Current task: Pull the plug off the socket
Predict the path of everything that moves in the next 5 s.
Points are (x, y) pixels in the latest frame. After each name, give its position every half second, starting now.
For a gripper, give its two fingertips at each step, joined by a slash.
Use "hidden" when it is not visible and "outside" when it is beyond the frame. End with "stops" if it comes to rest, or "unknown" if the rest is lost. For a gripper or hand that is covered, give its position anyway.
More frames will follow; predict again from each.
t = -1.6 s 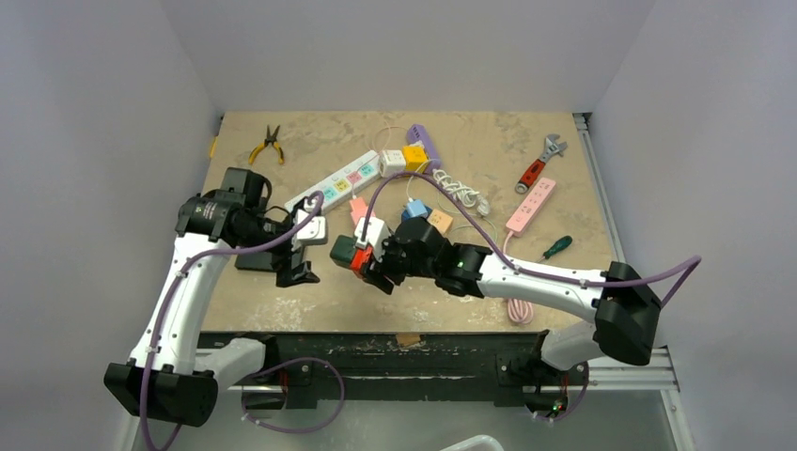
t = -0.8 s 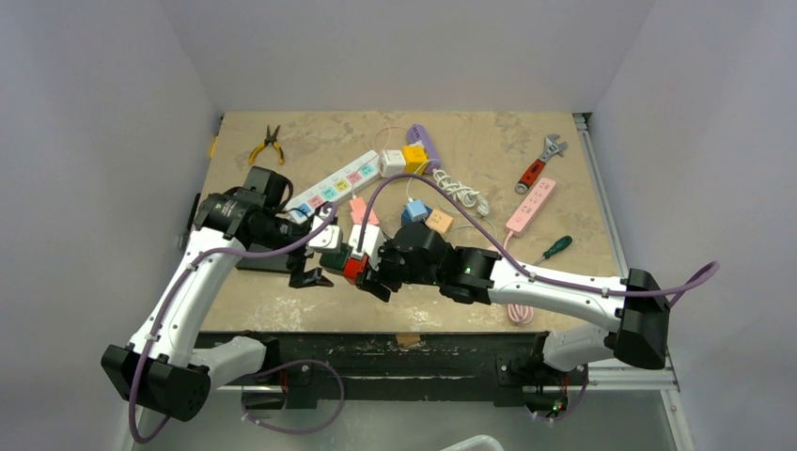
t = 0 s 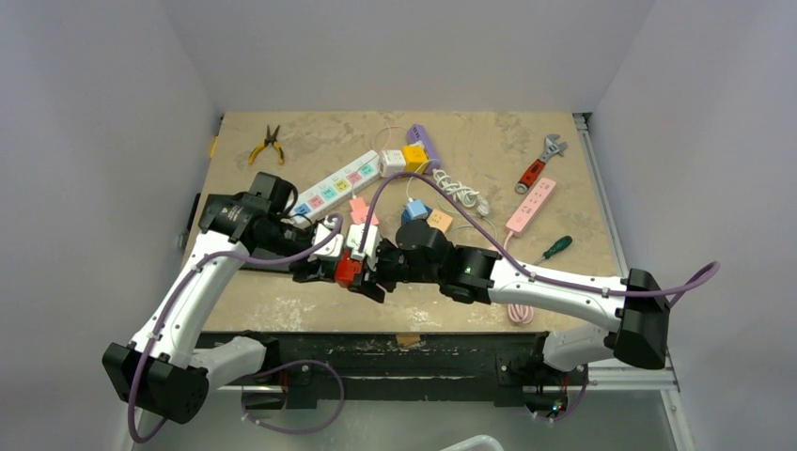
dark green cube adapter: (327, 265) (308, 255) (296, 248) hidden hidden (333, 272) stops
red cube socket: (349, 270) (373, 270) (387, 269) hidden (469, 273) (471, 282) stops
pink cube socket: (365, 221) (365, 221) (365, 221) (365, 221) (365, 221) (365, 221) (365, 221) hidden hidden (360, 217) (368, 240)
small pink charger plug: (357, 204) (357, 204) (357, 204) (357, 204) (357, 204) (357, 204) (357, 204) hidden hidden (351, 202) (355, 228)
robot's left gripper: (343, 252)/(337, 279) (345, 248)/(341, 274) (324, 237)/(322, 261) (334, 245)/(340, 265) (336, 261)/(343, 280) (336, 257)/(348, 288) (318, 189)/(338, 216) (297, 194)/(321, 215) (291, 192)/(315, 213) (294, 196)/(316, 219) (316, 213)/(319, 255)
robot's right gripper: (349, 286)/(355, 259) (359, 283)/(366, 257) (397, 266)/(411, 245) (447, 259)/(468, 257) (459, 263)/(480, 267) (455, 278)/(491, 281) (414, 227)/(452, 222) (351, 235)/(383, 218) (351, 236)/(373, 222) (359, 235)/(377, 223) (371, 253)/(381, 232)

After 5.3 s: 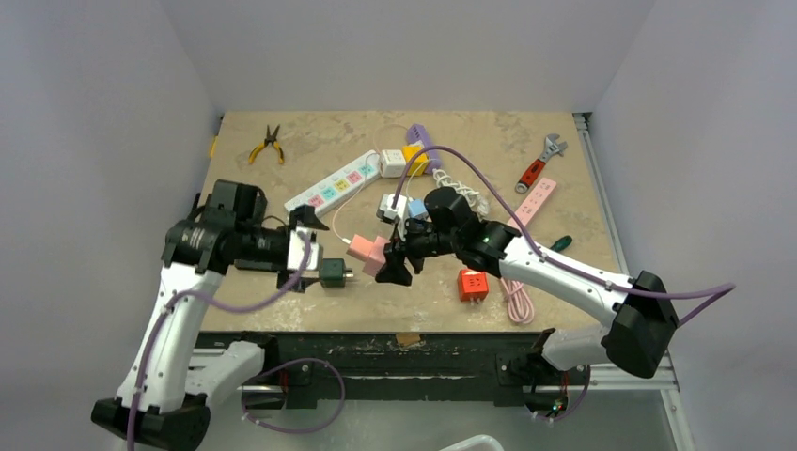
red cube socket: (473, 285) (473, 285) (473, 285) (473, 285) (474, 286) (483, 294) stops
pink cube socket: (375, 257) (370, 267) (365, 263) (368, 258) (400, 268) hidden hidden (452, 272) stops
small pink charger plug: (359, 247) (352, 257) (349, 257) hidden (337, 234) hidden hidden hidden (366, 282) stops
robot's left gripper: (330, 230)/(325, 278) (345, 236)/(335, 276) (360, 246)/(353, 261) (361, 244)/(357, 253) (341, 225)/(338, 235) (358, 233)/(355, 243) (369, 250)/(367, 260) (361, 267)/(359, 282) (357, 241)/(358, 277) (335, 221)/(342, 258) (321, 202)/(339, 238)
robot's right gripper: (377, 276)/(382, 255) (374, 286)/(377, 267) (367, 285)/(370, 267) (369, 279)/(373, 262) (398, 286)/(406, 271) (434, 275)/(454, 270) (431, 279)/(464, 273) (429, 224)/(465, 218) (423, 223)/(455, 213) (419, 229)/(449, 216) (421, 229)/(438, 222)

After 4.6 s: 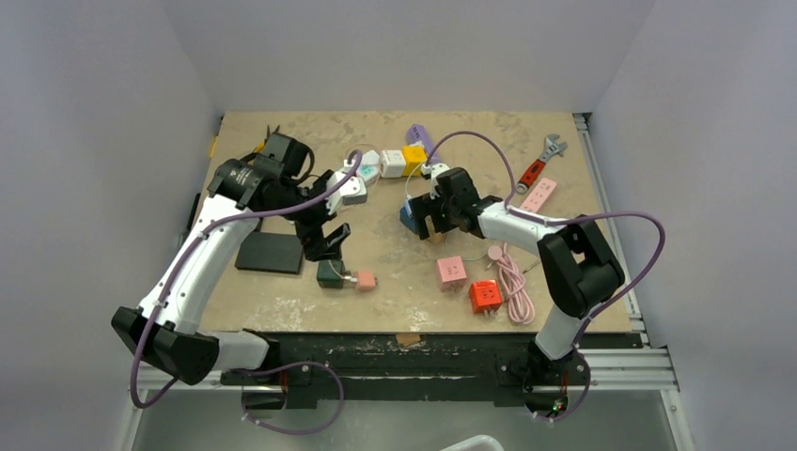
blue cube adapter: (412, 218) (403, 227) (393, 237) (388, 248) (381, 235) (379, 234) (378, 233) (377, 232) (376, 232) hidden hidden
beige cube socket: (436, 228) (428, 230) (421, 233) (415, 245) (408, 235) (406, 234) (404, 232) (402, 232) (400, 231) (410, 238) (427, 250)
robot's left gripper: (333, 220)/(342, 257) (318, 197)/(337, 234) (313, 203)/(325, 245) (353, 227)/(355, 273) (379, 222)/(383, 266) (387, 225)/(387, 250) (382, 224)/(382, 250) (379, 223)/(379, 249) (379, 218)/(377, 244) (391, 213)/(389, 239) (359, 210)/(357, 234)
robot's right gripper: (418, 230)/(447, 218) (420, 229)/(438, 221) (406, 229)/(419, 224) (404, 241)/(416, 238) (399, 228)/(408, 226) (393, 232)/(400, 229) (388, 245)/(400, 236) (384, 249)/(391, 244) (386, 247)/(393, 239) (400, 247)/(408, 236) (422, 264)/(432, 253)

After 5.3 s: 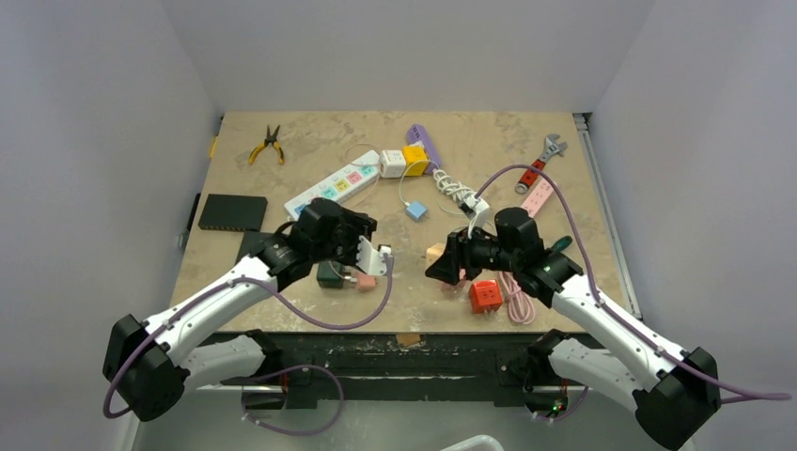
pink cube socket: (452, 272) (452, 272) hidden (455, 275) (457, 278) (466, 276) (475, 274) (478, 271) stops
small pink charger plug: (366, 282) (366, 282) (359, 291) (349, 296) stops
beige cube socket: (437, 257) (445, 264) hidden hidden hidden hidden (441, 283) stops
robot's left gripper: (367, 218)/(363, 242) (384, 249)/(378, 272) (377, 260)/(373, 283) (379, 227)/(379, 267) (349, 186)/(362, 227) (328, 178)/(345, 216) (320, 172)/(343, 206) (312, 167)/(338, 197) (317, 174)/(340, 203) (322, 178)/(344, 204) (322, 177)/(345, 204)
robot's right gripper: (428, 271)/(441, 263) (433, 276)/(447, 270) (423, 282)/(438, 275) (413, 285)/(428, 276) (403, 277)/(418, 269) (422, 278)/(440, 272) (416, 268)/(448, 258) (405, 169)/(441, 163) (410, 142)/(441, 141) (415, 146)/(436, 147) (419, 154)/(435, 155)

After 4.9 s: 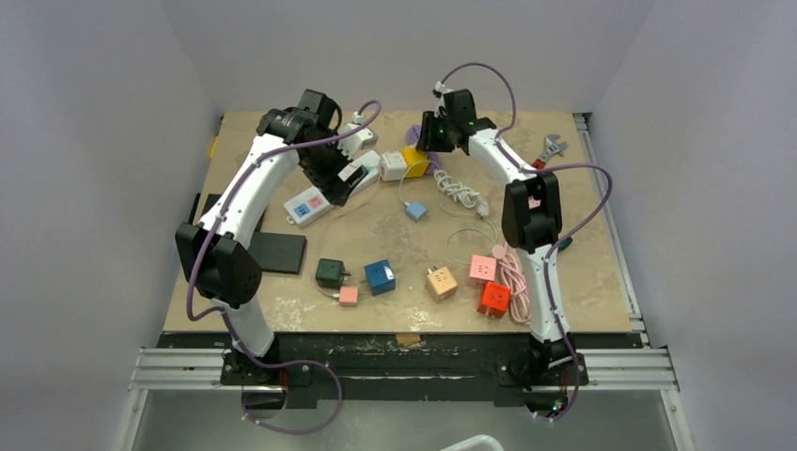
small light blue charger plug: (416, 211) (416, 211) (416, 211) (416, 211) (416, 211) (416, 211) (416, 211) (416, 211) (415, 212) (415, 213) (431, 231)
white cube adapter: (392, 166) (392, 166) (392, 166) (392, 166) (392, 166) (392, 166) (392, 166) (392, 166) (392, 167) (395, 177) (401, 209)
yellow cube socket: (415, 161) (415, 161) (415, 161) (415, 161) (415, 161) (416, 162) (415, 161) (415, 161) (415, 162) (417, 172) (425, 203)
purple power strip: (425, 148) (425, 148) (425, 148) (425, 148) (425, 148) (426, 150) (425, 149) (425, 148) (425, 148) (428, 157) (437, 186)
coiled white cable: (461, 192) (461, 192) (461, 192) (461, 192) (461, 192) (461, 192) (461, 192) (461, 192) (461, 193) (468, 203) (479, 229)
robot's left gripper: (322, 177)/(345, 204) (322, 178)/(345, 204) (321, 178)/(344, 204) (318, 181)/(341, 207) (318, 183)/(341, 209) (318, 185)/(341, 210) (315, 188)/(338, 214) (315, 188)/(338, 213) (315, 188)/(338, 213) (315, 187)/(337, 213) (335, 189)/(354, 218)
robot's right gripper: (418, 149)/(428, 149) (452, 137)/(481, 139) (472, 135)/(502, 136) (479, 126)/(501, 128) (450, 137)/(471, 140) (403, 149)/(430, 150) (420, 142)/(449, 143) (424, 151)/(447, 151) (427, 169)/(435, 169) (431, 182)/(438, 182) (439, 213)/(446, 214)

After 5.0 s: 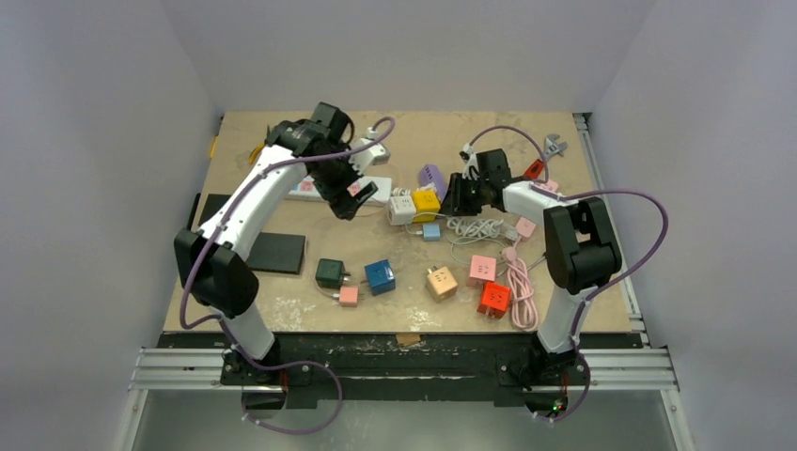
purple power strip: (437, 187) (436, 189) (437, 191) (436, 190) (435, 189) (437, 193) (439, 194) (440, 194) (440, 194) (451, 194) (457, 194)
robot's left gripper: (333, 189)/(353, 218) (399, 189)/(412, 220) (410, 206)/(416, 239) (398, 169)/(410, 205) (400, 169)/(413, 196) (411, 174)/(424, 208) (414, 166)/(425, 203) (406, 181)/(413, 217) (399, 179)/(405, 215) (388, 173)/(399, 209) (389, 173)/(400, 209)
robot's right gripper: (439, 213)/(446, 214) (434, 208)/(462, 210) (445, 195)/(473, 199) (428, 212)/(457, 212) (434, 222)/(463, 222) (442, 227)/(472, 227) (455, 217)/(486, 223) (427, 154)/(446, 163) (389, 118)/(405, 126) (400, 143)/(426, 147) (433, 147)/(465, 152)

